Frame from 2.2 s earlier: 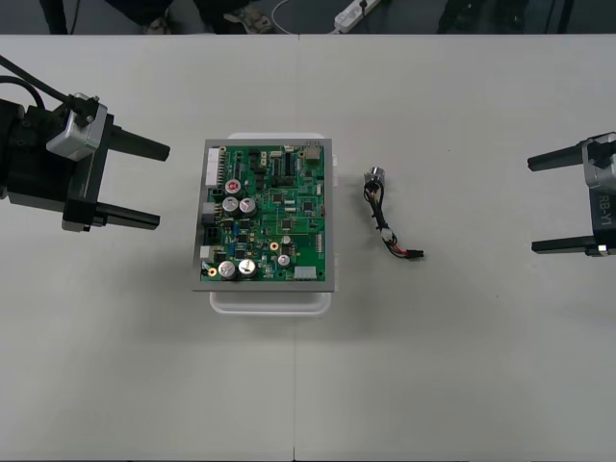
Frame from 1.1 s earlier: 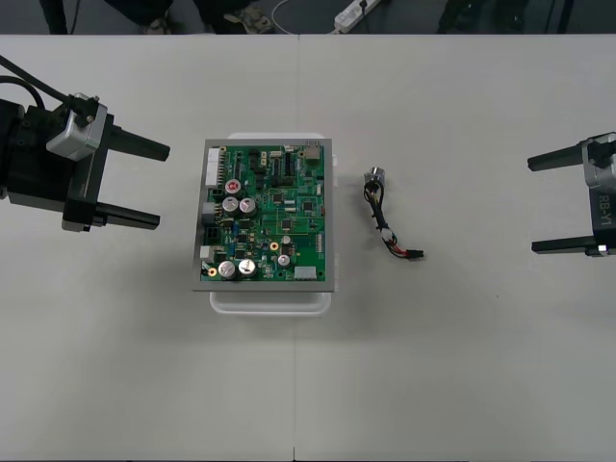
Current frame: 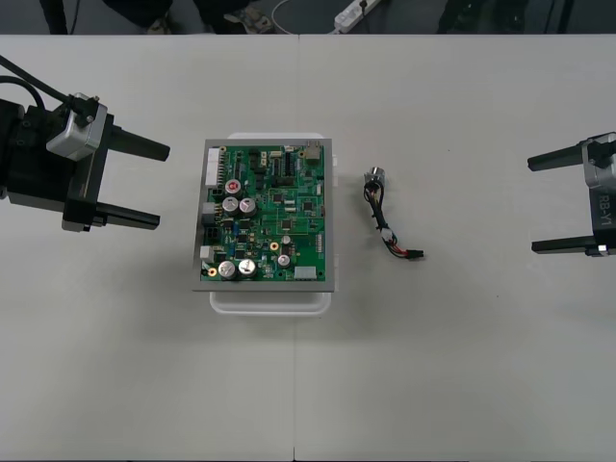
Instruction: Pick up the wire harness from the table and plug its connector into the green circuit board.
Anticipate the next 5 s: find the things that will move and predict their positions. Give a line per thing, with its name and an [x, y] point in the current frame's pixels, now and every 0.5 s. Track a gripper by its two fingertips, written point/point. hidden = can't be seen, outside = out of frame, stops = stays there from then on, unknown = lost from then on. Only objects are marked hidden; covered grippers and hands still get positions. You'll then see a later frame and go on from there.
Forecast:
robot's left gripper: [154, 223]/[164, 164] [154, 223]/[164, 164] [152, 238]/[163, 181] [152, 238]/[164, 181] [155, 235]/[169, 177] [162, 209]/[176, 150] [185, 216]/[203, 159] [212, 198]/[226, 141] [237, 176]/[242, 119] [252, 163]/[255, 105] [267, 174]/[271, 116]
robot's right gripper: [531, 238]/[528, 166] [531, 238]/[528, 166] [528, 241]/[523, 169] [522, 245]/[515, 172] [504, 247]/[499, 179] [487, 250]/[485, 185] [468, 258]/[467, 197] [467, 253]/[468, 190] [459, 264]/[456, 202] [440, 267]/[440, 205] [439, 277]/[438, 218]

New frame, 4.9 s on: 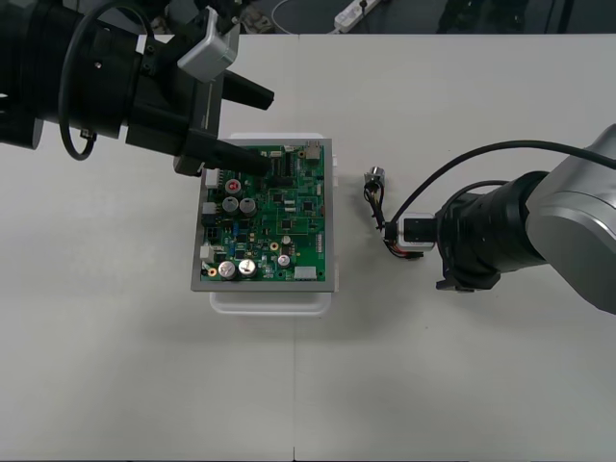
robot's right gripper: [440, 277]/[439, 217] [431, 278]/[433, 220] [428, 280]/[428, 224] [424, 285]/[422, 230] [425, 284]/[426, 229] [418, 288]/[422, 235] [421, 285]/[425, 231] [415, 282]/[419, 228] [415, 281]/[419, 228] [415, 282]/[419, 228] [415, 272]/[418, 239]

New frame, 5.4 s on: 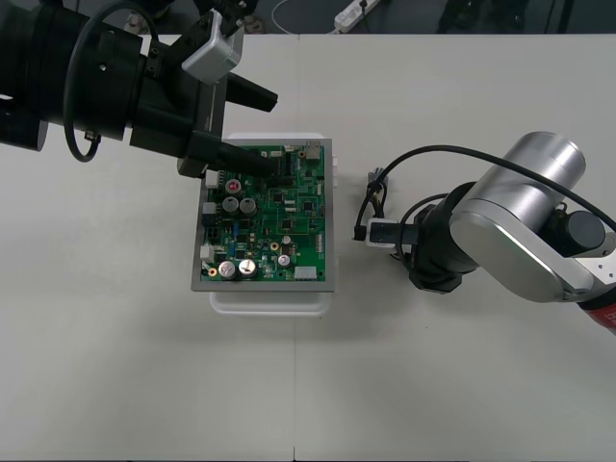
wire harness: [388, 218] [388, 219] [388, 219] [398, 214] [408, 208] [415, 205] [423, 202] [430, 199] [428, 203] [418, 204] [403, 205]
robot's left gripper: [268, 173]/[272, 116] [268, 173]/[272, 116] [268, 173]/[272, 116] [268, 173]/[272, 117] [276, 182]/[281, 126] [278, 182]/[282, 127] [277, 184]/[283, 131] [256, 183]/[267, 133] [232, 176]/[251, 126] [209, 179]/[234, 123] [190, 177]/[217, 117]
robot's right gripper: [417, 258]/[417, 252] [417, 258]/[417, 252] [415, 260]/[416, 255] [428, 254]/[428, 249] [438, 246]/[439, 241] [435, 239]/[436, 233] [449, 234]/[449, 228] [465, 227]/[465, 222] [465, 231]/[465, 225] [456, 228]/[456, 222] [447, 231]/[446, 225]

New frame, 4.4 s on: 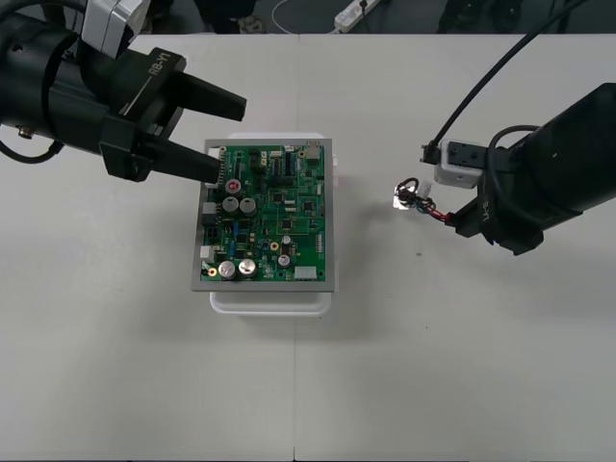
wire harness: [421, 204] [405, 204] [396, 210] [390, 220] [394, 224] [406, 198] [417, 185] [419, 185] [405, 214] [386, 226] [366, 233]
robot's left gripper: [216, 175]/[240, 122] [192, 174]/[218, 114] [187, 168]/[213, 103] [182, 177]/[209, 114] [174, 186]/[202, 125] [164, 186]/[195, 124] [162, 191]/[194, 129] [162, 191]/[194, 129] [162, 191]/[194, 129] [163, 197]/[196, 132] [163, 198]/[196, 133]
robot's right gripper: [460, 225]/[460, 219] [449, 230]/[448, 224] [442, 239]/[441, 233] [441, 254]/[439, 249] [452, 258]/[447, 254] [470, 229]/[464, 228] [490, 208]/[482, 210] [486, 207]/[478, 209] [468, 235]/[462, 236] [451, 256]/[446, 258] [432, 262]/[426, 265]

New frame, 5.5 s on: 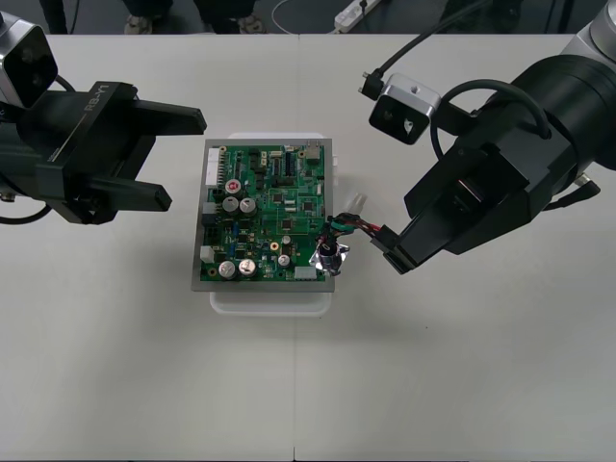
wire harness: [346, 239] [323, 244] [309, 253] [302, 260] [296, 267] [289, 273] [288, 275] stops
robot's left gripper: [163, 199]/[197, 133] [165, 204]/[200, 136] [182, 231]/[221, 162] [194, 256]/[238, 186] [199, 272]/[248, 197] [210, 303]/[267, 225] [214, 319]/[274, 238] [222, 333]/[286, 252] [226, 334]/[289, 254] [253, 325]/[312, 244] [261, 319]/[318, 239]
robot's right gripper: [401, 258]/[396, 260] [377, 264]/[373, 267] [358, 268]/[355, 271] [343, 279]/[340, 282] [341, 290]/[338, 293] [338, 291]/[335, 294] [336, 293]/[334, 296] stops

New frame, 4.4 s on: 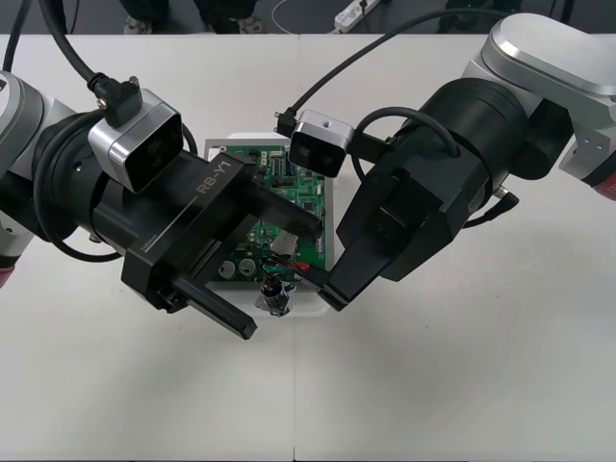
wire harness: [287, 275] [285, 276] [283, 276] [282, 281] [279, 288] [278, 290] [271, 288] [252, 280] [220, 254] [187, 235] [159, 228]
robot's left gripper: [246, 329]/[307, 247] [261, 319]/[318, 239] [261, 319]/[318, 239] [287, 282]/[295, 271] [291, 277]/[292, 276] [291, 277]/[292, 276] [288, 277]/[289, 275] [253, 264]/[254, 262] [216, 229]/[217, 228] [174, 196]/[175, 194] [141, 194]/[142, 193]
robot's right gripper: [335, 294]/[332, 297] [333, 295]/[330, 298] [332, 296]/[330, 299] [332, 296]/[330, 299] [333, 296]/[330, 299] [339, 289]/[324, 304] [348, 282]/[318, 307] [347, 277]/[318, 303] [358, 266]/[329, 293] [377, 262]/[350, 271] [379, 257]/[357, 249]

